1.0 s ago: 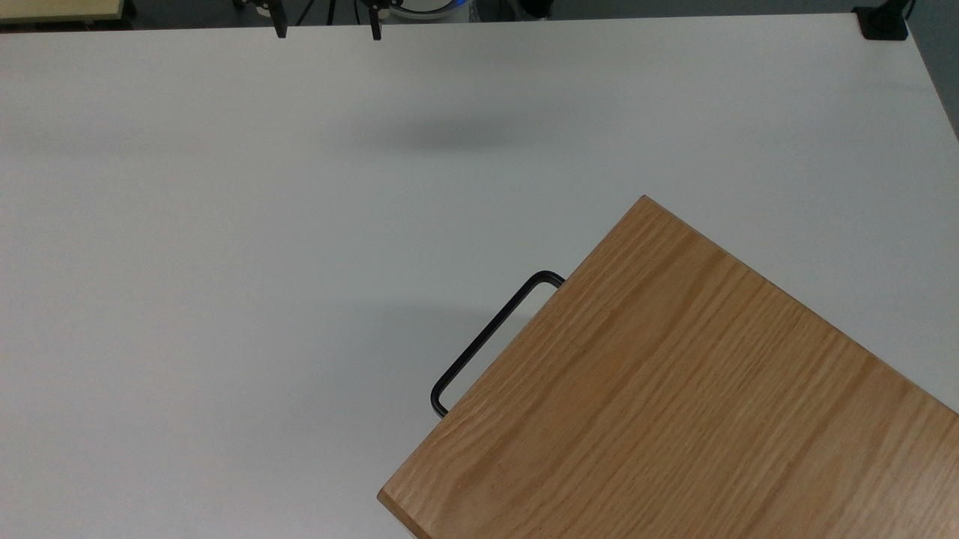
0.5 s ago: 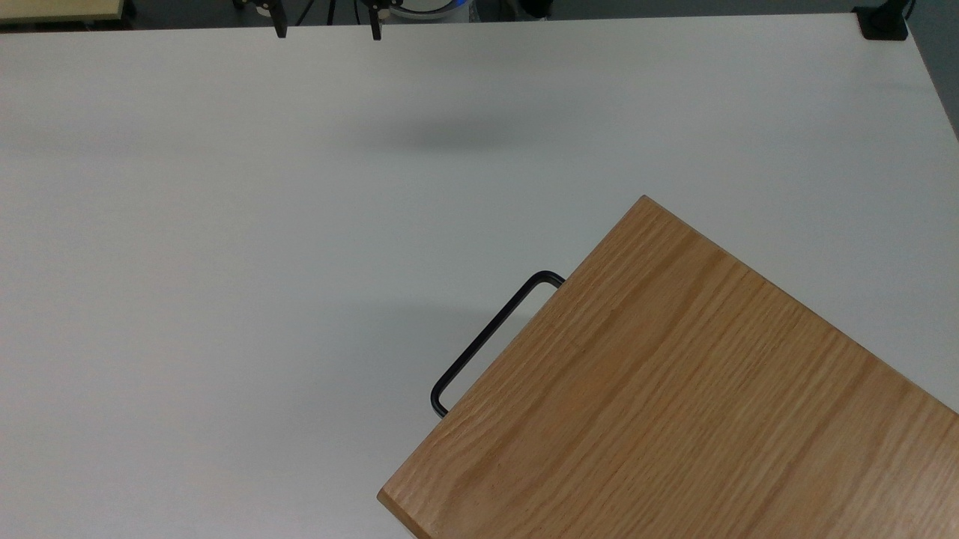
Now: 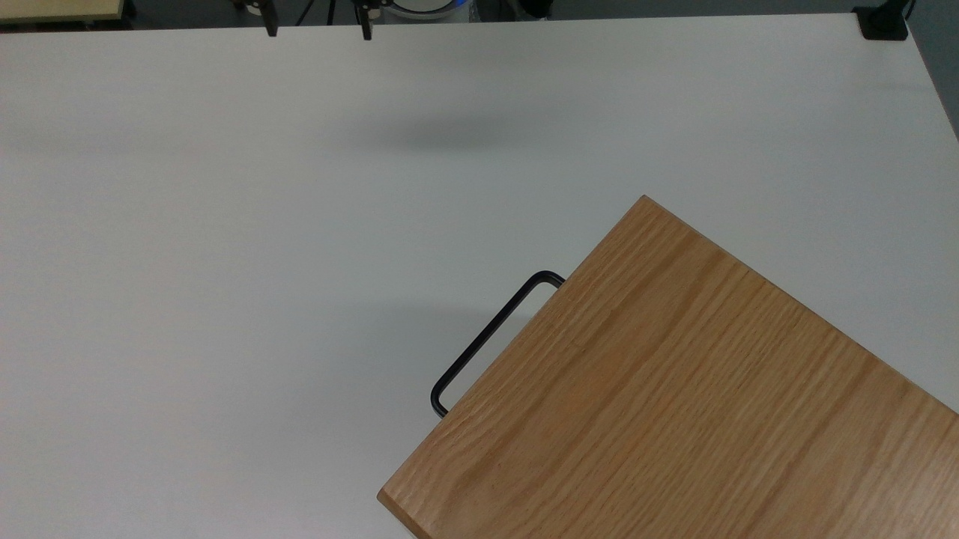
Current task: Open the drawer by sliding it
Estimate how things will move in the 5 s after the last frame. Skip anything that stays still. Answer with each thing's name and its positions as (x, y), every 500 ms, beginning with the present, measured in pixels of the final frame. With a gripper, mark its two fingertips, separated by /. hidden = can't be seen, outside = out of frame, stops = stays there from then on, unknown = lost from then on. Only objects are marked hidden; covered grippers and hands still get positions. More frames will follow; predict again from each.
wooden drawer with black handle: (635, 451) (635, 451) (635, 451) (635, 451) (635, 451) (635, 451) (635, 451) (635, 451) (634, 449) (630, 447) (611, 433)
gripper: (277, 29)/(364, 33) (267, 45)/(345, 56) (309, 173)/(369, 182) (399, 274)/(425, 280) (445, 304)/(466, 309) (439, 304)/(459, 309) (437, 312)/(457, 316) (478, 335)/(500, 339) (501, 338)/(509, 340) (496, 337)/(504, 339) (478, 325)/(487, 327)

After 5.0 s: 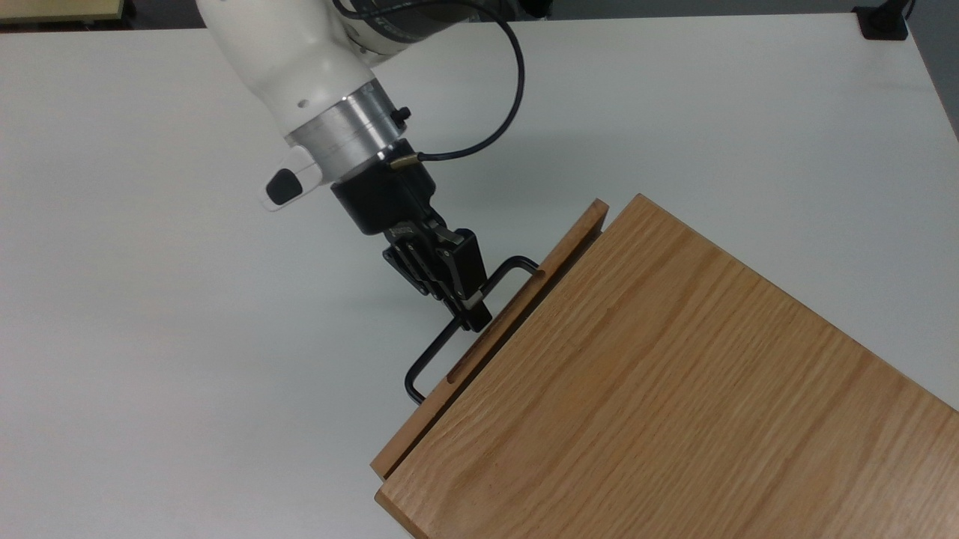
wooden drawer with black handle: (610, 433) (582, 412) (555, 393) (502, 362) (438, 320) (391, 288) (380, 279) stops
gripper: (476, 325)/(485, 326) (448, 307)/(457, 308) (421, 295)/(429, 296) (372, 267)/(380, 267) (315, 226)/(323, 226) (265, 190)/(274, 191) (242, 178)/(259, 177) (195, 129)/(247, 119) (183, 28)/(235, 27) outside outside

